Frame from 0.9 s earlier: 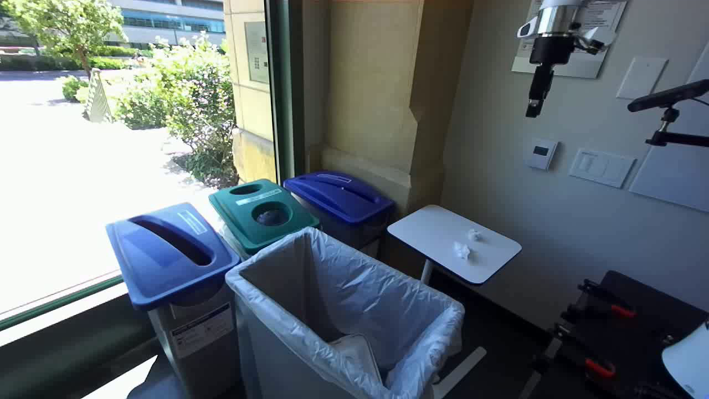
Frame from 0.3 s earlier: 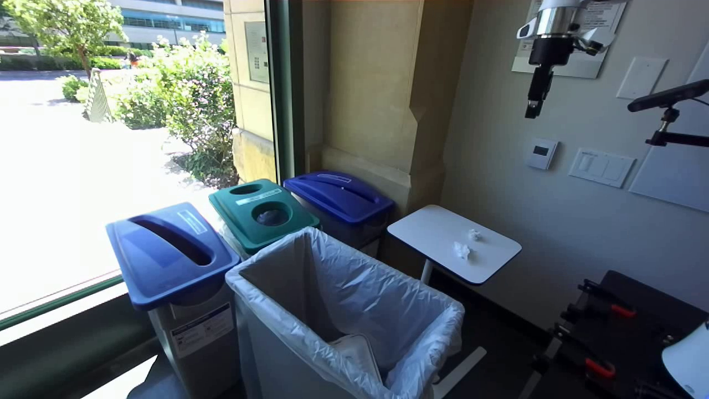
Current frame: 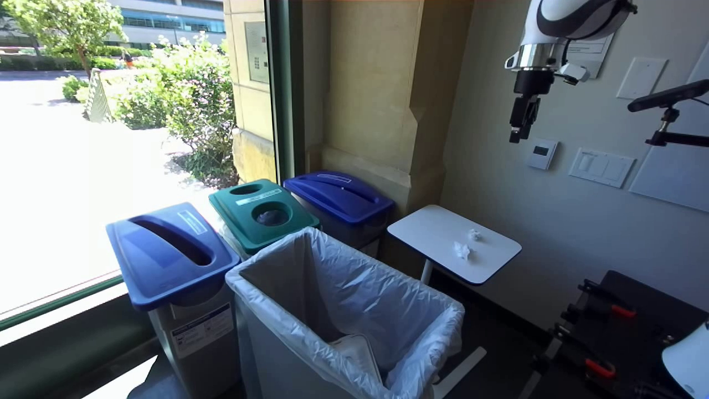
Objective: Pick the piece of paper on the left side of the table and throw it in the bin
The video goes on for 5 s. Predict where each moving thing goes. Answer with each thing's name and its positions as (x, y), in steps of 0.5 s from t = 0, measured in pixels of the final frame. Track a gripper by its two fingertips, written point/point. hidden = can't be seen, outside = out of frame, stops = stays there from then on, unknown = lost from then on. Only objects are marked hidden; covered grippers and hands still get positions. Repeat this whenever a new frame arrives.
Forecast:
crumpled white paper: (462, 250) (462, 250) (462, 250) (462, 250) (462, 250) (462, 250) (462, 250) (450, 241) (439, 231) (411, 220) (378, 233)
gripper: (522, 138)/(514, 142) (502, 182)/(487, 187) (500, 188)/(486, 193) (492, 207)/(475, 211) (482, 232)/(462, 236) (478, 241)/(458, 243) (470, 247)/(455, 249) (460, 247)/(458, 247) (447, 236)/(446, 236) (414, 215)/(414, 216) (375, 227)/(375, 227)

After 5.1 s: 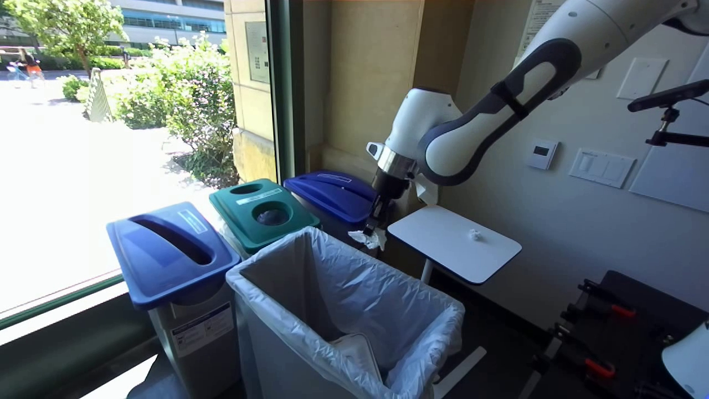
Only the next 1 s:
crumpled white paper: (369, 238) (349, 263) hidden
gripper: (367, 233)/(366, 234) (343, 252)/(342, 254) (341, 245)/(340, 261)

